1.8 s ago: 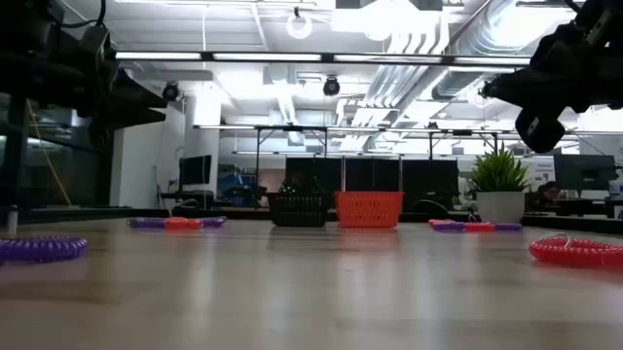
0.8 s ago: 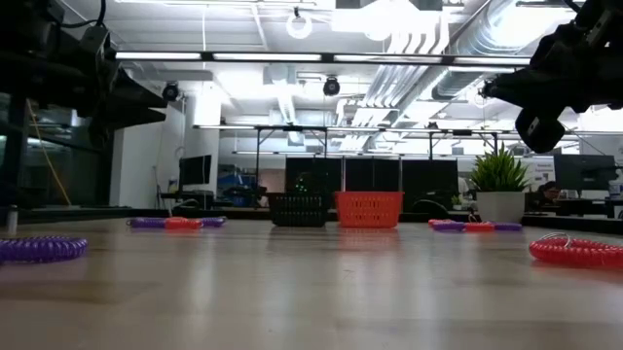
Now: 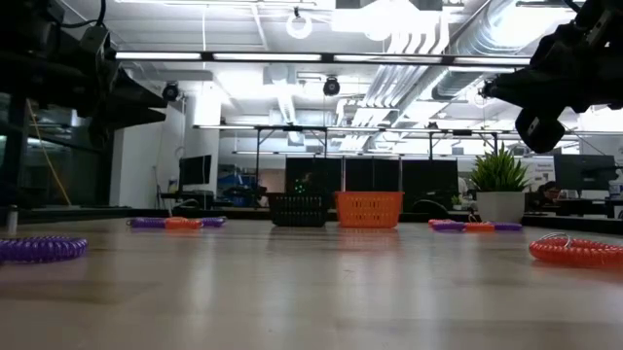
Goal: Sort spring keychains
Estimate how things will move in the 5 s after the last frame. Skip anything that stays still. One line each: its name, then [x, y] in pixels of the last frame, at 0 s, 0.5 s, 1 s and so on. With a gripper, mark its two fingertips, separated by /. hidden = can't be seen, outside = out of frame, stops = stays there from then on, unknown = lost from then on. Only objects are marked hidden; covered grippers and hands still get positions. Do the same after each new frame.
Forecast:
robot's right gripper: [497, 85]/[494, 92] [497, 85]/[494, 92] [497, 85]/[494, 92] [497, 85]/[494, 92] [492, 86]/[490, 93] [487, 82]/[485, 90] [502, 81]/[504, 90] [484, 96]/[493, 101] [464, 150]/[480, 152] [448, 195]/[470, 195] [448, 214]/[469, 213]

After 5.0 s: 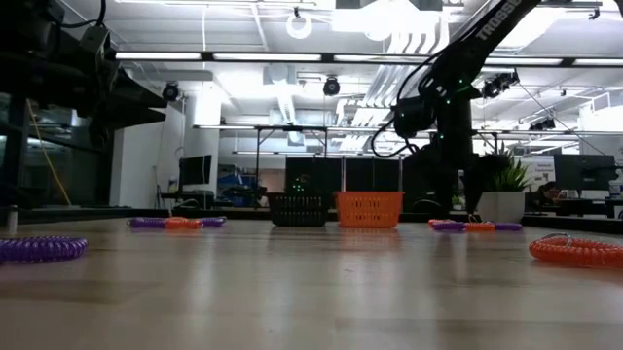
orange spring keychain: [444, 224] [444, 224] [446, 224] [448, 224] [450, 224] [445, 219] [434, 208] [434, 206] [435, 213] [433, 224] [433, 224]
orange spring keychain: [478, 227] [478, 227] [479, 227] [479, 227] [479, 226] [476, 223] [465, 215] [465, 213] [465, 217] [461, 223] [461, 223]
robot's right gripper: [448, 214]/[469, 213] [445, 214]/[466, 213] [456, 227]/[478, 225] [456, 231]/[475, 231] [461, 231]/[468, 231] [458, 226]/[459, 226] [440, 210]/[441, 210] [445, 207]/[446, 207] [443, 207]/[450, 207] [435, 206]/[444, 206] [431, 213]/[438, 213]

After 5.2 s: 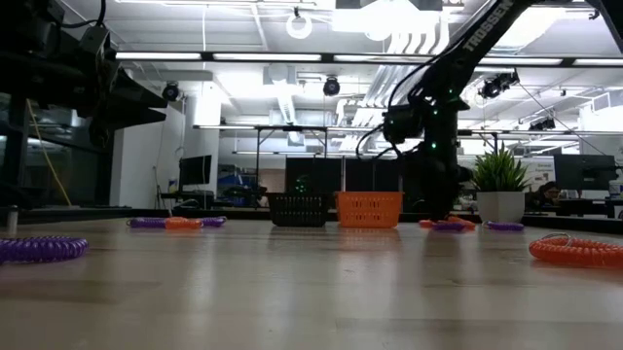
orange spring keychain: [434, 224] [435, 224] [434, 224] [416, 180] [376, 157] [374, 186] hidden hidden hidden hidden hidden
robot's right gripper: [436, 222]/[442, 221] [436, 231]/[441, 230] [438, 228]/[438, 228] [418, 182]/[419, 182] [378, 163]/[379, 163] [377, 189]/[379, 189] [374, 186]/[384, 190] [429, 183]/[441, 183] [458, 210]/[472, 209] [448, 223]/[465, 223] [446, 228]/[462, 228]

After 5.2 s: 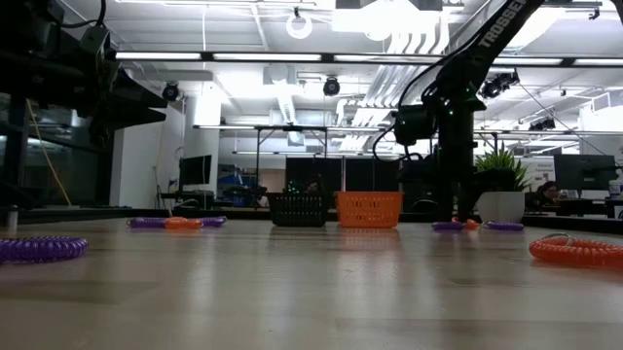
orange spring keychain: [464, 224] [460, 218] [434, 190] [390, 158] [380, 182] hidden hidden hidden hidden hidden hidden
robot's right gripper: [449, 228]/[459, 228] [453, 228]/[455, 228] [428, 190]/[429, 191] [375, 153]/[376, 154] [368, 185]/[369, 185] [364, 184]/[370, 187] [374, 174]/[386, 179] [428, 166]/[435, 169] [454, 203]/[458, 204] [460, 220]/[460, 220] [458, 221]/[452, 219]

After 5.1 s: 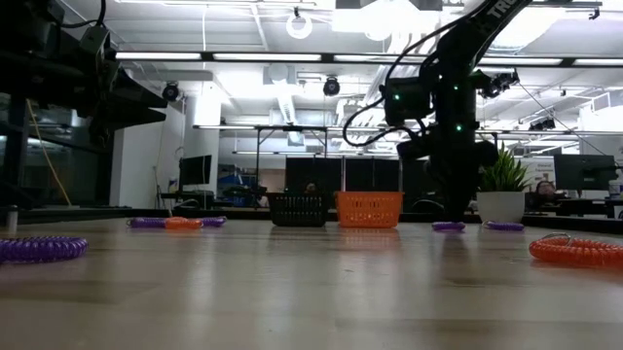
purple spring keychain: [450, 227] [451, 227] [453, 227] [449, 217] [431, 184] [396, 144] [337, 130] [311, 174] hidden hidden hidden
robot's right gripper: [457, 221]/[451, 219] [447, 222]/[442, 220] [464, 240]/[460, 238] [462, 238]/[462, 238] [443, 190]/[443, 190] [389, 131]/[389, 131] [318, 112]/[318, 112] [303, 169]/[304, 170] [300, 172]/[305, 175] [312, 166]/[320, 170] [381, 179]/[388, 178]

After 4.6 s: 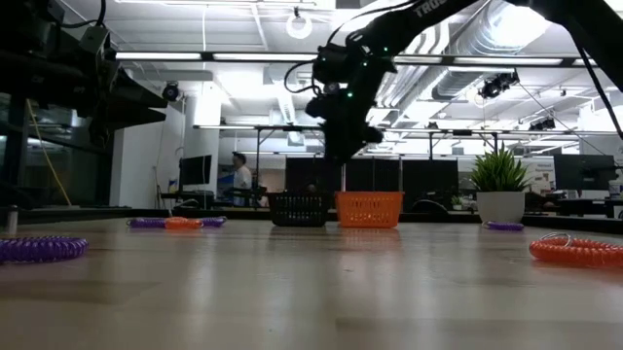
purple spring keychain: [504, 227] [504, 227] [504, 227] [504, 227] [505, 227] [505, 227] [504, 227] [491, 220] [435, 184] [360, 150] [319, 174]
robot's right gripper: [327, 165]/[336, 168] [392, 174]/[399, 174] [468, 186]/[480, 185] [494, 215]/[507, 215] [487, 222]/[500, 222] [495, 236]/[508, 235] [500, 237]/[505, 236] [481, 221]/[482, 221] [420, 171]/[421, 171] [344, 137]/[344, 137] [304, 159]/[305, 160]

